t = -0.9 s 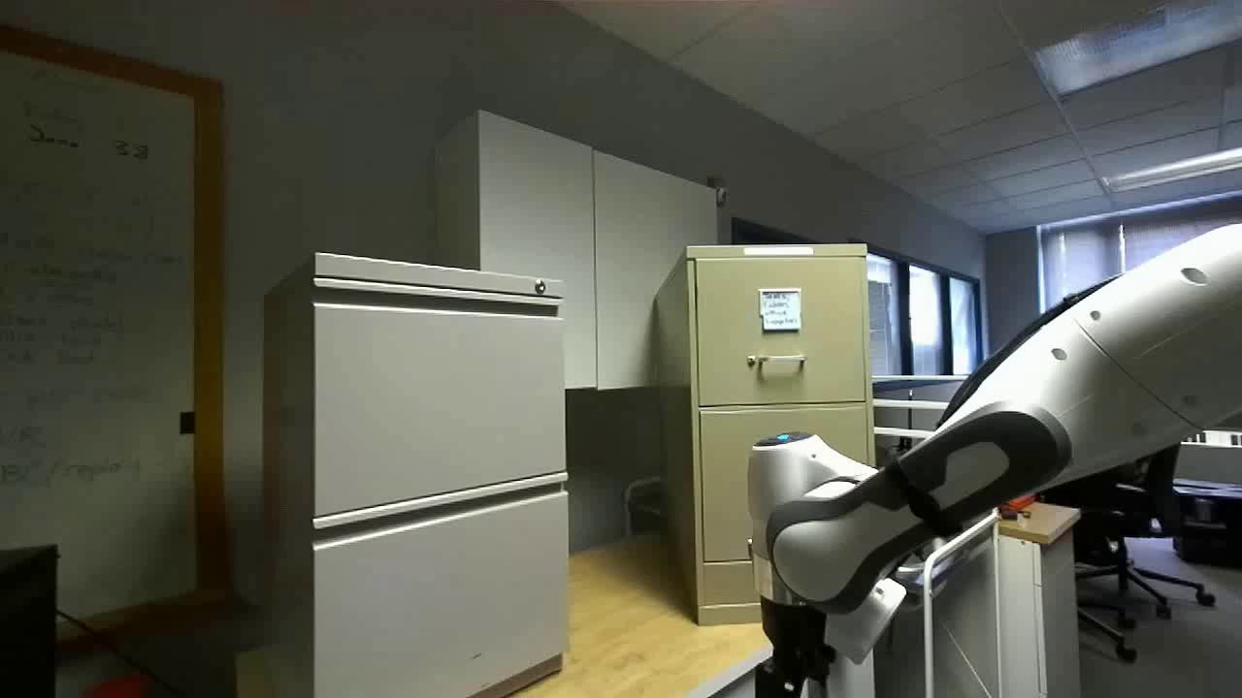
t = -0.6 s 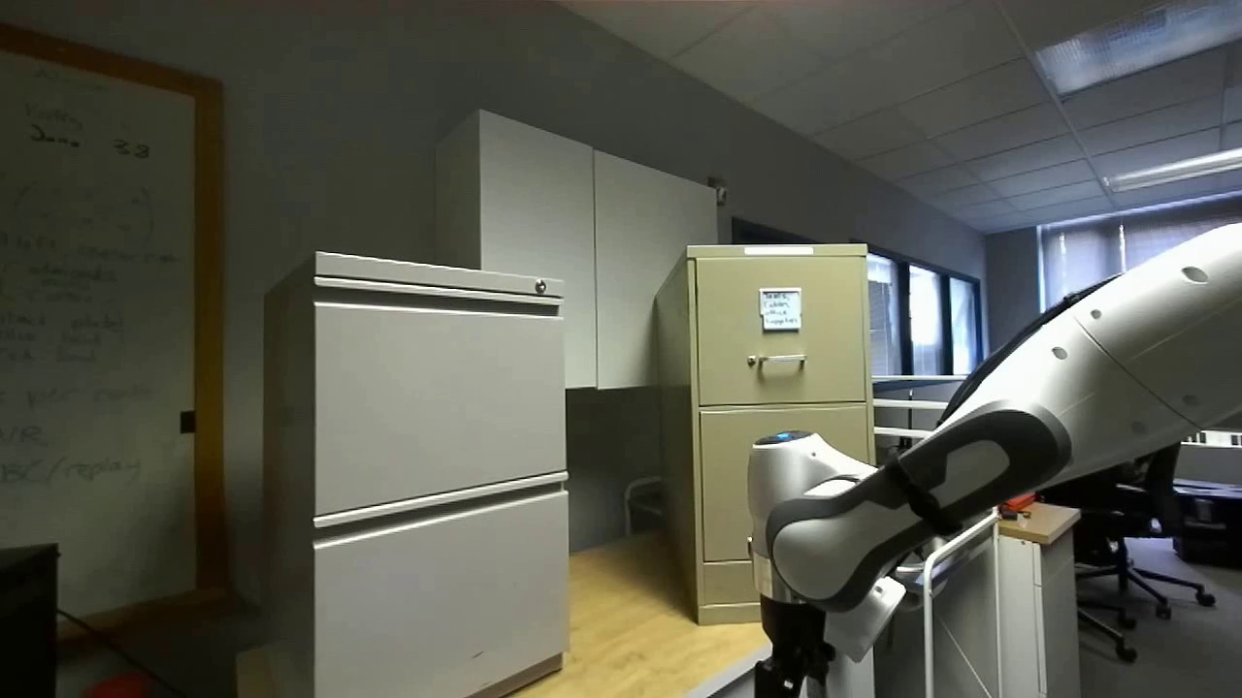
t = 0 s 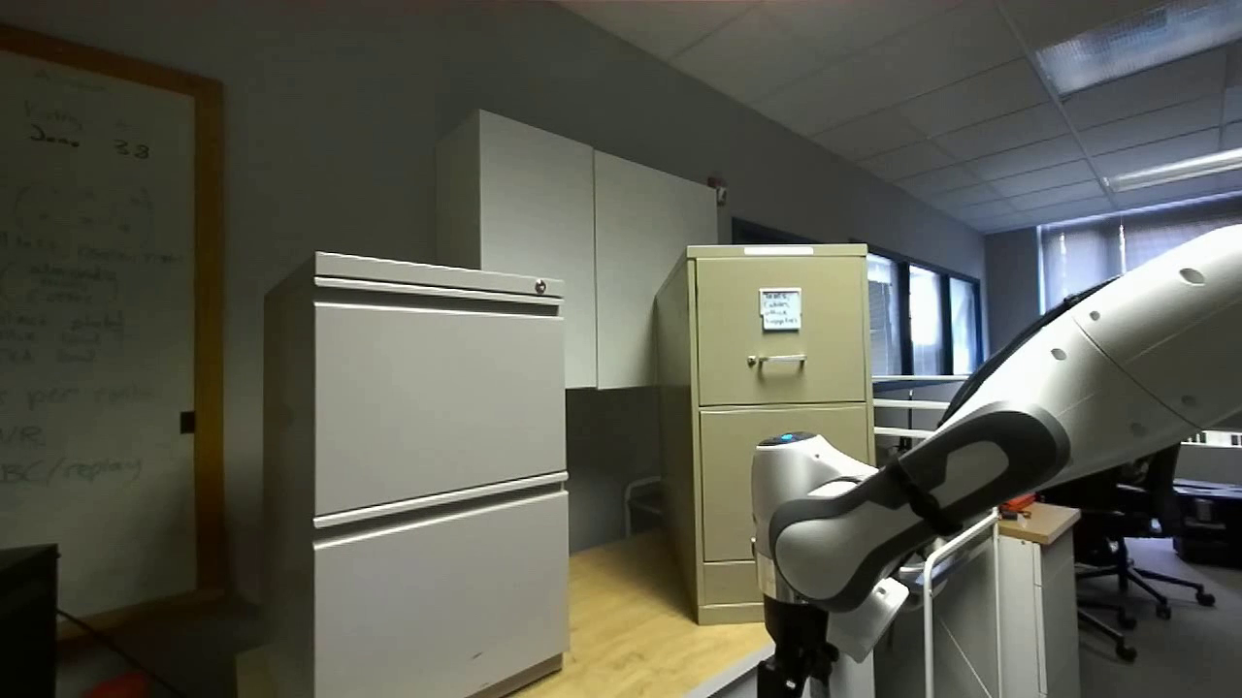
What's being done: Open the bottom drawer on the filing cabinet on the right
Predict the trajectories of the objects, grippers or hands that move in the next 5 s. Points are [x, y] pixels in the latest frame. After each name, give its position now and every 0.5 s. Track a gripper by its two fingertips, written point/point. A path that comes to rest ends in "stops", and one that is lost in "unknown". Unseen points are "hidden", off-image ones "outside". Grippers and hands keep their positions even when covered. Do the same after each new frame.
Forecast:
gripper: outside [825, 644]/[786, 669] [849, 582]/[807, 585] [875, 514]/[838, 502] [854, 486]/[827, 463] [829, 516]/[806, 490] [820, 531]/[799, 501] [814, 540]/[792, 508] [812, 547]/[788, 518] [799, 530]/[789, 520] [791, 530]/[788, 529]

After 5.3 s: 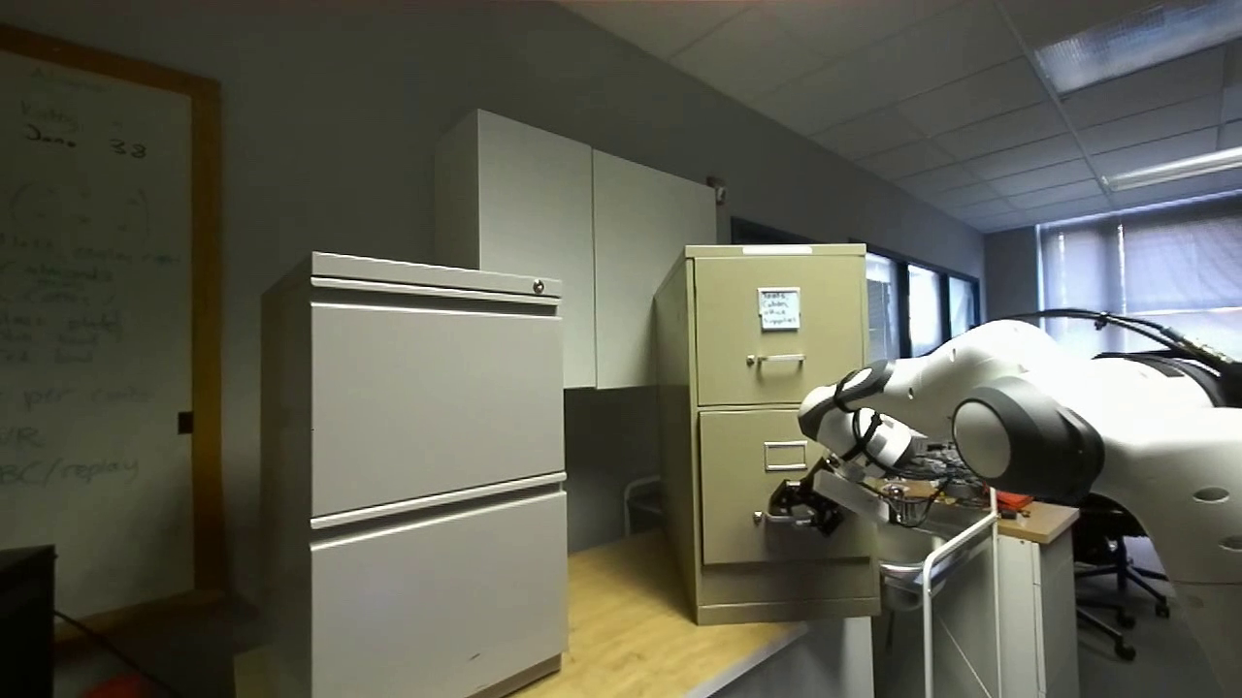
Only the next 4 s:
olive metal filing drawer: [788, 485] [794, 491] [803, 498] [815, 510] [827, 520] [841, 531] stops
gripper: [792, 533]/[789, 531] [800, 540]/[797, 539] [813, 554]/[810, 553] [827, 569]/[824, 567] [843, 586]/[839, 584] [859, 605]/[856, 603] [880, 625]/[867, 616] [910, 627]/[862, 607] [921, 605]/[859, 591]

